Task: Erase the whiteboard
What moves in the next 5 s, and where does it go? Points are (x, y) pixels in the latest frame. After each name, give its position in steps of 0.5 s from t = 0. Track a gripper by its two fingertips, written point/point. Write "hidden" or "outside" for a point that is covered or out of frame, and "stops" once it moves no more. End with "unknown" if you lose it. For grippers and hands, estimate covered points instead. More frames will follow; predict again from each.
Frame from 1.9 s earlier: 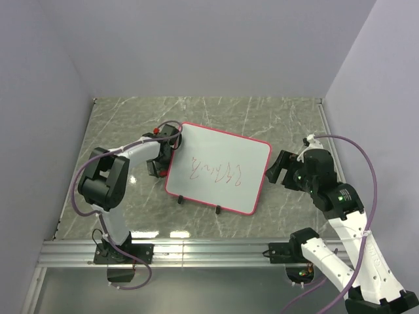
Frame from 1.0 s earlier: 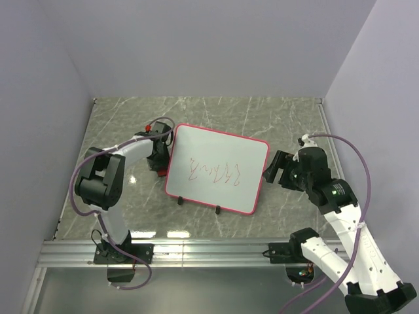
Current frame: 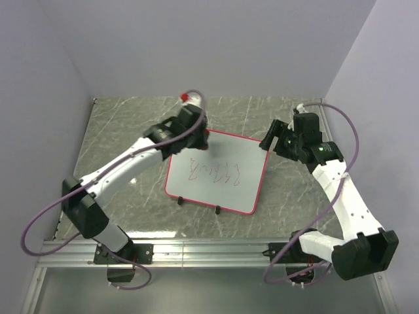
red-framed whiteboard: (217, 168) (217, 168) (216, 166) (216, 168) (223, 163) (224, 161) (224, 161) (224, 161) (224, 161) (225, 161) (224, 157)
small red eraser: (205, 139) (238, 173) (253, 181) (223, 192) (224, 178) (231, 170) (217, 167) (200, 163) (196, 158) (191, 152) (207, 147)
robot's left gripper: (205, 140)/(206, 140) (239, 169)/(240, 169) (240, 178)/(240, 178) (226, 188)/(226, 188) (203, 174)/(203, 173) (252, 170)/(252, 170) (208, 164)/(208, 163) (210, 166)/(211, 166) (222, 160)/(223, 160) (193, 152)/(193, 152) (200, 147)/(201, 147)
robot's right gripper: (260, 144)/(278, 152) (249, 166)/(260, 173) (252, 173)/(254, 175) (252, 182)/(254, 183) (251, 186)/(252, 186) (251, 186)/(252, 187) (250, 186)/(251, 186) (250, 186)/(250, 186) (249, 186)/(249, 187) (249, 185)/(250, 185) (246, 184)/(246, 185)

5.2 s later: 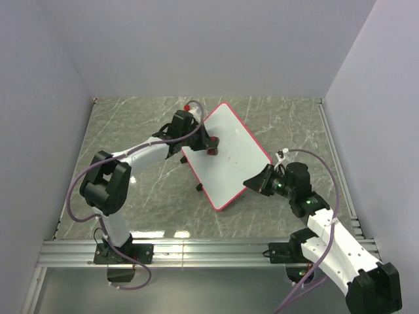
red-framed whiteboard: (223, 156) (222, 152) (222, 150) (222, 149) (221, 147) (221, 146) (220, 144) stops
small red eraser: (213, 146) (221, 141) (213, 133) (213, 128) (213, 124) (198, 134) (212, 144) (223, 150) (202, 140) (157, 139) (161, 164)
robot's left gripper: (216, 146)/(216, 146) (222, 141)/(222, 141) (209, 130)/(210, 130) (219, 130)/(219, 130) (216, 126)/(216, 126) (198, 133)/(199, 133) (233, 156)/(234, 156) (223, 149)/(223, 149) (203, 139)/(204, 139) (156, 134)/(156, 134) (140, 166)/(160, 158)
robot's right gripper: (244, 183)/(244, 183) (240, 180)/(241, 180) (240, 179)/(241, 180) (238, 179)/(239, 180) (236, 177)/(237, 177) (234, 176)/(235, 176) (233, 172)/(234, 172) (232, 172)/(233, 172) (231, 172)/(232, 172) (225, 176)/(242, 179) (240, 176)/(257, 176)

